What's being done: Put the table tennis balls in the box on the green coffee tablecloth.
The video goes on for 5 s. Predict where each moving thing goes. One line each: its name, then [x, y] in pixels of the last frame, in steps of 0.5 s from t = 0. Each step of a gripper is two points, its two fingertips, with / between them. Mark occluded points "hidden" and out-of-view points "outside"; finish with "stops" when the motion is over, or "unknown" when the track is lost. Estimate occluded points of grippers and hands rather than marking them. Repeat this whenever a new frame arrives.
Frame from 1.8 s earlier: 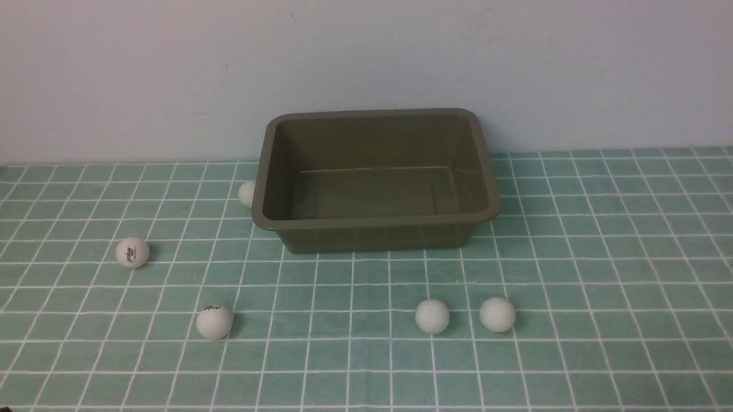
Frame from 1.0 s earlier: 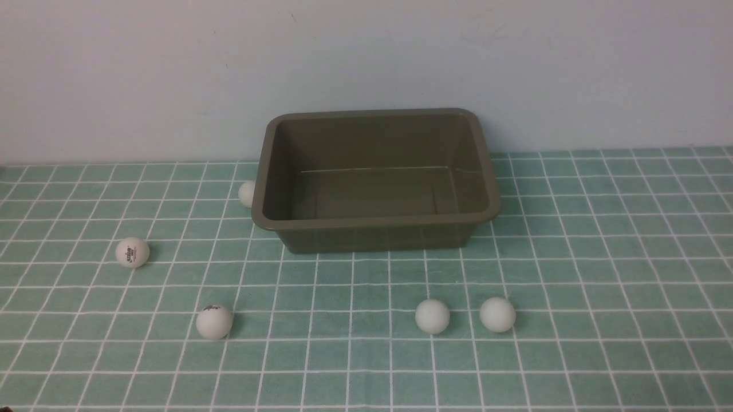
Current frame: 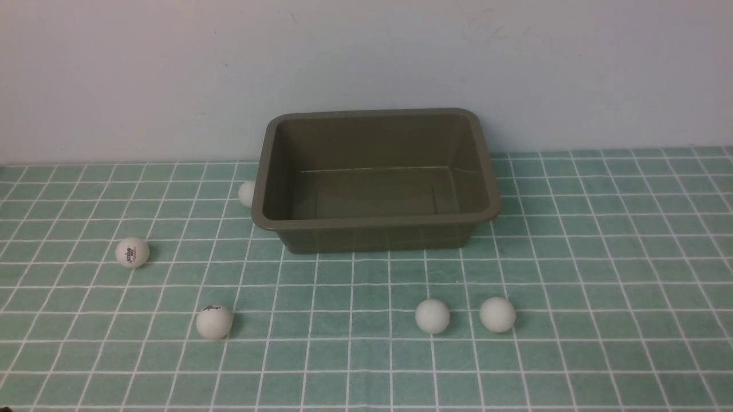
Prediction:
robot's left gripper: outside outside [57, 407]/[57, 407] outside [81, 385]/[81, 385] outside [45, 396]/[45, 396] [45, 401]/[86, 397] [134, 344]/[183, 348] [169, 306]/[211, 316] [165, 280]/[207, 291]
robot's right gripper: outside outside outside outside outside [732, 303]/outside [648, 314]/[649, 314] [630, 320]/[655, 315] [553, 294]/[594, 282] [508, 300]/[544, 287] [505, 320]/[536, 309]

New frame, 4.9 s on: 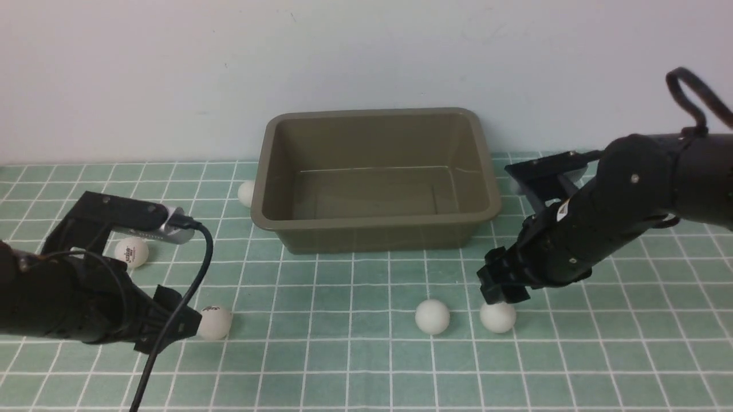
white table tennis ball: [497, 315] [479, 277] [460, 240] [442, 203] [427, 154] [420, 179] [407, 202] [384, 192] [375, 187] [370, 183] [379, 190]
robot's left gripper: [167, 284]/[209, 295] [172, 285]/[214, 295] [207, 306]/[244, 314] [207, 301]/[244, 311] [216, 324]/[251, 333] [227, 323]/[251, 328] [224, 254]/[250, 259] [278, 164]/[303, 169] [310, 144]/[332, 148] [337, 167]/[358, 176] [327, 171]/[353, 182]
robot's right gripper: [504, 315]/[539, 302] [498, 311]/[525, 301] [430, 155]/[456, 149] [422, 169]/[445, 160] [421, 178]/[451, 167] [422, 156]/[454, 144] [435, 99]/[473, 89] [485, 166]/[522, 153] [507, 286]/[537, 270] [457, 304]/[488, 282] [449, 330]/[480, 311]

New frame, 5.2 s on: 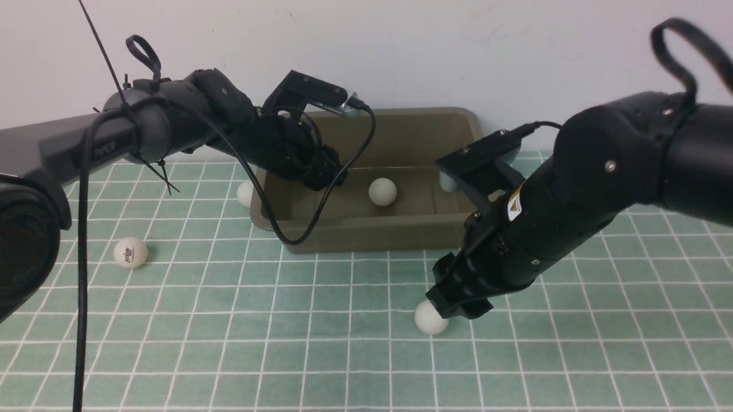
white table tennis ball: [383, 192] [391, 194] [395, 195] [395, 195] hidden [399, 193] [399, 193] [399, 193] [399, 184] [395, 174] [397, 171]
white table tennis ball: hidden [337, 212] [350, 214] [370, 212] [381, 209] [382, 209] [383, 209] [383, 209] [377, 214] [365, 214] [362, 209]
white table tennis ball: [432, 316] hidden hidden hidden hidden hidden hidden hidden [417, 207] [449, 209] [444, 193]
white table tennis ball: [132, 252] [132, 252] [132, 252] [132, 252] [132, 252] [132, 252] [132, 252] [132, 252] [128, 256] [119, 262] hidden
robot's left gripper: [325, 158]/[352, 170] [237, 99]/[268, 111] [85, 141]/[117, 145] [112, 200]/[141, 203] [108, 222]/[137, 225] [127, 243]/[154, 245] [145, 242]/[172, 245] [144, 247]/[170, 251] [140, 258]/[167, 261] [131, 272]/[154, 273] [236, 133]/[259, 139]
robot's right gripper: [443, 329]/[473, 310] [436, 330]/[465, 311] [437, 339]/[461, 323] [370, 284]/[396, 265] [353, 178]/[378, 160] [394, 163]/[418, 150] [398, 169]/[421, 156] [398, 179]/[422, 165] [397, 179]/[424, 164] [399, 167]/[426, 152] [445, 111]/[453, 106]

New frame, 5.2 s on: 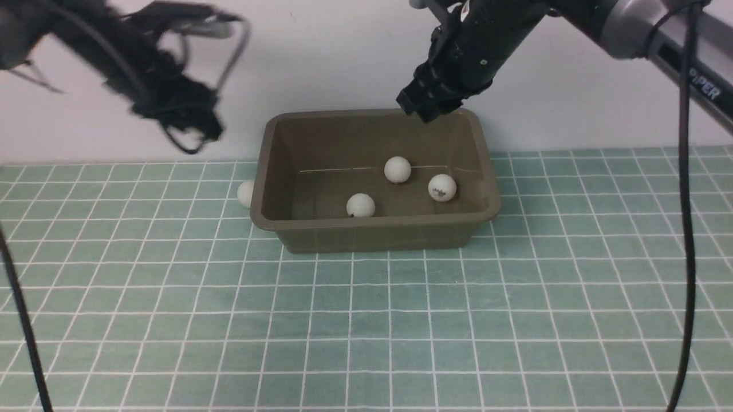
white table tennis ball: hidden [310, 158] [321, 185] [331, 202] stops
robot's left gripper: [296, 136]/[318, 146] [328, 182]/[348, 192] [331, 179]/[358, 193] [209, 21]/[247, 35] [83, 88]/[123, 96] [115, 139]/[136, 153] [211, 169]/[218, 195] [250, 150]/[264, 173] [254, 171]/[269, 189] [260, 187]/[275, 203] [258, 191]/[269, 202]
robot's right gripper: [461, 73]/[462, 73] outside outside outside outside outside outside outside outside outside outside

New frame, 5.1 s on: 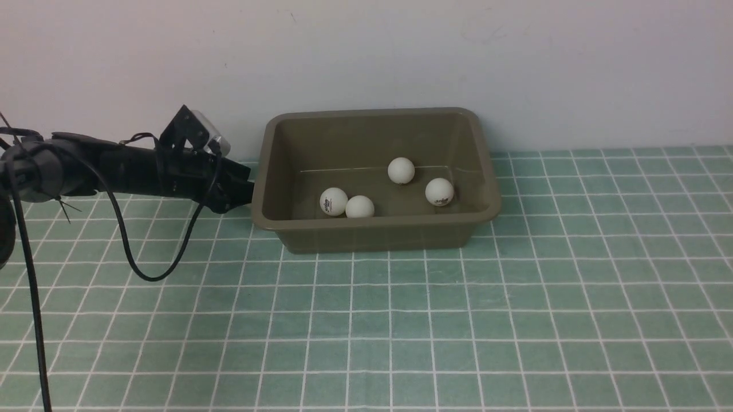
white table tennis ball: [360, 208] [360, 208] [360, 208] [360, 208] [360, 213] [361, 223] hidden hidden [331, 228] hidden hidden
white table tennis ball: [333, 201] [333, 201] [333, 201] [333, 201] [333, 203] [332, 206] [337, 209] [346, 210] [357, 209] [365, 212] [365, 212]
white table tennis ball: hidden hidden [225, 161] [257, 131] [346, 148] [357, 164] [363, 171] stops
robot's left gripper: [249, 186]/[261, 197] [206, 135]/[217, 146] [351, 136]/[363, 155] [364, 143]/[385, 167] [379, 100]/[382, 104] [336, 107]/[336, 107] [327, 84]/[327, 85] [332, 74]/[332, 74] [297, 55]/[297, 55] outside outside

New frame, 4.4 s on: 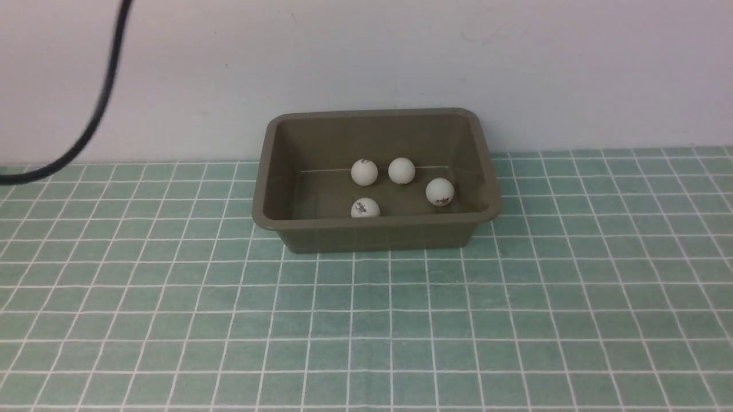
robot's left gripper: outside outside outside outside [9, 395]/[10, 395] stops

